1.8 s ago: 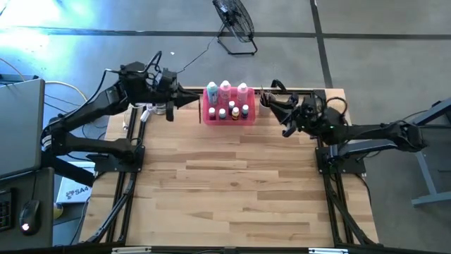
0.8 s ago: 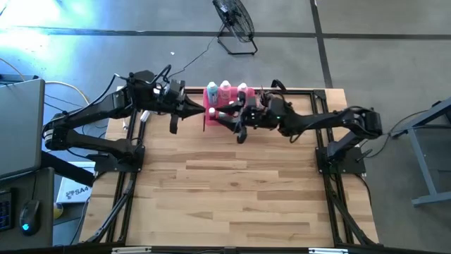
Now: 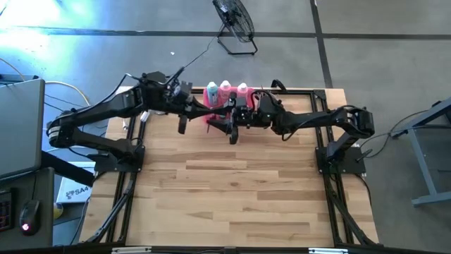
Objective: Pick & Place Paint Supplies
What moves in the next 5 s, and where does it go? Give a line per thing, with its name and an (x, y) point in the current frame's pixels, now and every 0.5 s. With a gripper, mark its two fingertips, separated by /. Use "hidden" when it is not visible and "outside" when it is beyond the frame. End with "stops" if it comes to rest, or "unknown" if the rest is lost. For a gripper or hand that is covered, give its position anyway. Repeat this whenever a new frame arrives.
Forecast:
thin paintbrush: (209, 120) (211, 119) (211, 119) (211, 120) (211, 120) (228, 119) (271, 114) (283, 113) (280, 101) (273, 99) (266, 97)
robot's left gripper: (211, 112)/(211, 112) (213, 111)/(213, 111) (213, 111)/(213, 111) (213, 111)/(213, 111) (212, 105)/(212, 111) (187, 92)/(189, 99) (177, 101)/(179, 107) stops
robot's right gripper: (209, 120)/(209, 111) (208, 119)/(209, 112) (209, 116)/(209, 115) (209, 116)/(209, 116) (209, 116)/(209, 116) (215, 106)/(215, 105) (269, 95)/(269, 95) (283, 106)/(283, 106) (282, 93)/(282, 93) (277, 87)/(278, 87) (273, 88)/(274, 88)

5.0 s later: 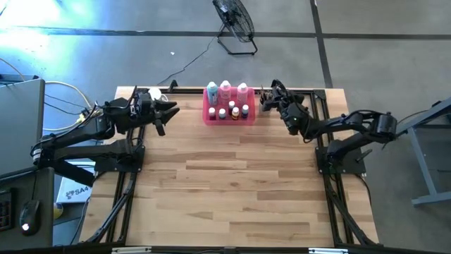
robot's left gripper: (177, 104)/(179, 109) (177, 103)/(179, 109) (177, 105)/(179, 110) (177, 105)/(179, 110) (177, 106)/(179, 111) (182, 114)/(183, 119) (185, 122)/(185, 122) (168, 124)/(168, 124) (149, 121)/(149, 121) (149, 123)/(149, 123) (150, 125)/(150, 125)
robot's right gripper: (273, 88)/(274, 88) (271, 89)/(275, 88) (268, 92)/(277, 88) (269, 88)/(278, 85) (265, 101)/(271, 95) (259, 113)/(259, 112) (257, 117)/(257, 117) (265, 126)/(265, 126) (283, 122)/(283, 122) (292, 122)/(292, 122) (302, 122)/(302, 122)

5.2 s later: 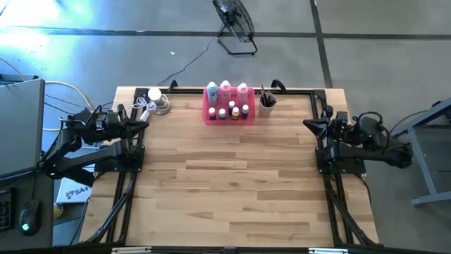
robot's left gripper: (150, 125)/(150, 125) (161, 129)/(161, 129) (175, 138)/(175, 138) (177, 136)/(177, 136) stops
robot's right gripper: (303, 121)/(303, 121) (290, 127)/(290, 127) (284, 136)/(284, 136) (284, 137)/(284, 137) (284, 133)/(284, 132) stops

